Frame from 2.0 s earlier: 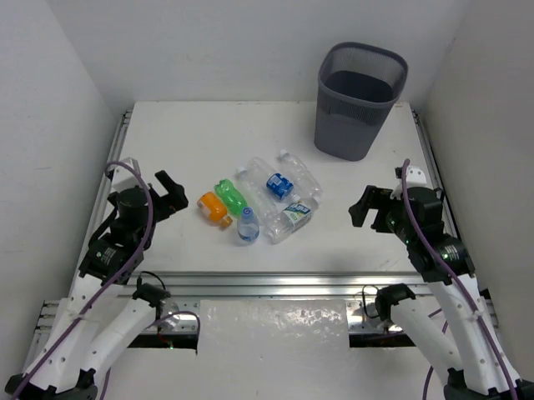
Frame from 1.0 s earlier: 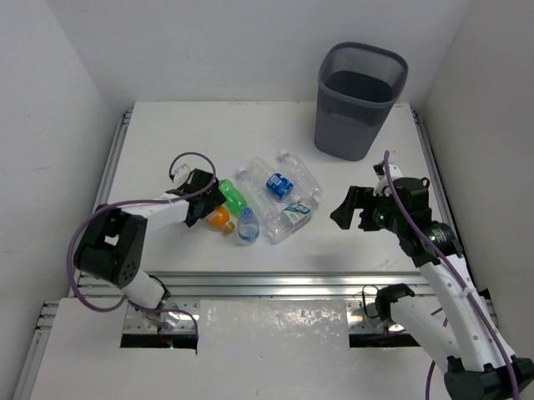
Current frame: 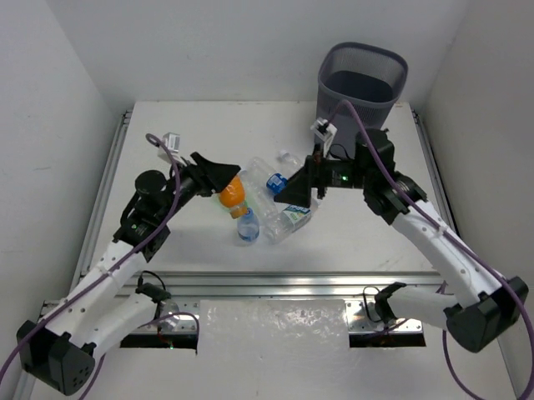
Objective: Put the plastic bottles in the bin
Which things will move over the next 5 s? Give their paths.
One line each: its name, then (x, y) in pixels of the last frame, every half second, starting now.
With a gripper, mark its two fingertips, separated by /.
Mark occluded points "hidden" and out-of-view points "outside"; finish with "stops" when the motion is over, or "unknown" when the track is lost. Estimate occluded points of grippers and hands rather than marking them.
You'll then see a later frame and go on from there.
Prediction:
orange bottle: (232, 194) (269, 181) (291, 143) (333, 127) (372, 109) hidden hidden hidden hidden hidden hidden
green bottle: (231, 198) (231, 198) (231, 198) (231, 198) (231, 198) (231, 198) (232, 194) (236, 171) (248, 164) (315, 91) (360, 116)
robot's left gripper: (228, 169)/(238, 167) (266, 155)/(273, 156) (244, 120)/(266, 112) (190, 161)/(219, 145) (191, 171)/(217, 156) (215, 191)/(233, 180) (215, 190)/(227, 182) (213, 154)/(227, 146) (244, 140)/(255, 137) (197, 122)/(221, 105) (230, 178)/(262, 174)
robot's right gripper: (275, 196)/(285, 184) (256, 183)/(266, 174) (268, 162)/(276, 159) (359, 49)/(375, 54) (336, 79)/(369, 82) (304, 167)/(333, 162) (297, 167)/(324, 160) (257, 171)/(270, 163) (251, 164)/(252, 163) (308, 106)/(312, 107) (365, 67)/(388, 80)

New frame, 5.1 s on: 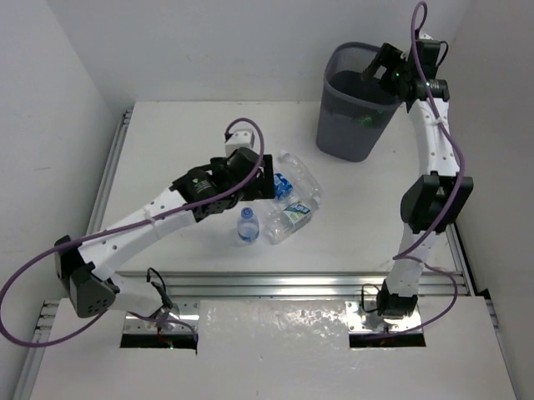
orange bottle: hidden (356, 117) (356, 117) (356, 117) (356, 117) (356, 117) (364, 119) hidden hidden (368, 120) (368, 120)
small bottle with blue cap: (248, 226) (248, 226) (248, 226) (269, 212) (284, 155) (354, 40) (340, 89) (337, 105) (344, 112) stops
tall clear bottle with white cap: (256, 194) (256, 194) (256, 194) (256, 194) (256, 196) (256, 197) (256, 197) (251, 197) (233, 198) (232, 187) (244, 173)
robot's left gripper: (237, 185)/(269, 184) (234, 204)/(262, 205) (242, 217)/(250, 217) (256, 203)/(264, 205) (212, 174)/(246, 164) (205, 182)/(235, 169) (225, 188)/(252, 175) (242, 193)/(263, 183) (227, 192)/(232, 189) (232, 183)/(240, 178) (242, 177)/(250, 175)
robot's right gripper: (363, 72)/(387, 85) (334, 103)/(361, 106) (309, 163)/(331, 159) (270, 232)/(274, 208) (278, 184)/(288, 173) (346, 43)/(364, 43) (346, 72)/(376, 75) (310, 164)/(331, 158) (295, 177)/(313, 168) (248, 203)/(261, 194) (233, 201)/(234, 199)

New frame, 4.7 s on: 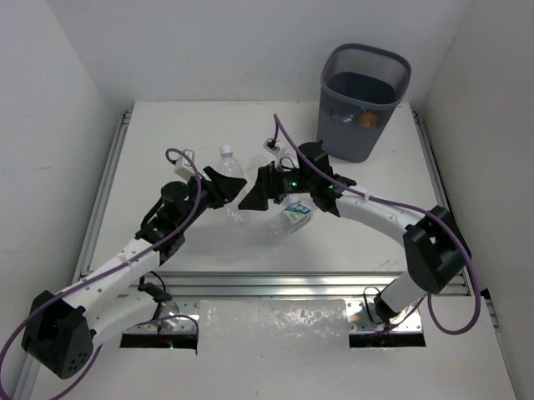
tall clear bottle with white cap: (233, 185) (251, 166) (316, 110) hidden (370, 97) stops
clear bottle with green and white label: (291, 219) (291, 219) (291, 219) (291, 219) (291, 219) (291, 219) hidden hidden (365, 78) (348, 107) (350, 110)
robot's left gripper: (237, 184)/(244, 181) (232, 168)/(249, 162) (185, 176)/(211, 161) (180, 198)/(210, 190) (174, 202)/(204, 193) (172, 201)/(201, 192) (174, 201)/(203, 193) (176, 201)/(205, 194) (184, 204)/(213, 194) (233, 179)/(260, 167) (254, 168)/(276, 158)
robot's right gripper: (238, 206)/(249, 198) (235, 202)/(236, 202) (337, 73)/(347, 74) (350, 75)/(378, 81) (286, 186)/(316, 190) (271, 205)/(297, 218) (290, 229)/(306, 237) (301, 173)/(321, 177) (371, 44)/(394, 50) (362, 66)/(391, 75) (328, 171)/(353, 175)

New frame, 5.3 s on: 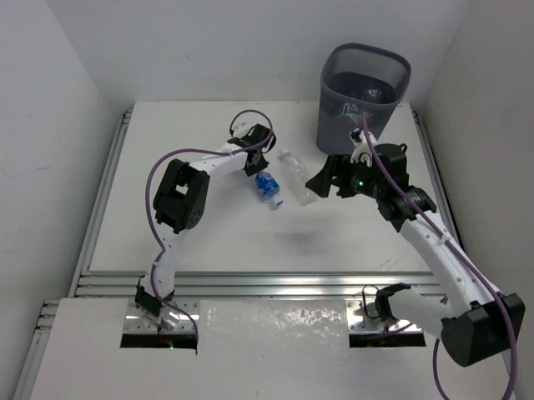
clear bottle with blue label: (264, 179) (248, 207) (286, 157) (345, 81) (366, 98) (376, 106) stops
clear unlabelled bottle: (299, 177) (299, 177) (299, 177) (299, 177) (299, 177) (299, 177) (297, 173) (311, 131) (355, 54) (348, 94) (346, 103)
robot's left gripper: (255, 170)/(258, 169) (248, 184)/(256, 182) (238, 176)/(259, 172) (174, 186)/(201, 170) (179, 208)/(210, 202) (171, 207)/(202, 198) (170, 207)/(201, 198) (172, 207)/(202, 198) (178, 208)/(208, 201) (165, 204)/(196, 194) (144, 210)/(176, 196)
robot's right gripper: (307, 183)/(330, 181) (256, 213)/(269, 209) (241, 210)/(244, 209) (342, 65)/(355, 68) (362, 55)/(388, 63) (297, 121)/(325, 110) (296, 184)/(308, 180) (295, 120)/(308, 115) (338, 68)/(367, 65) (355, 92)/(388, 90) (341, 216)/(368, 215)

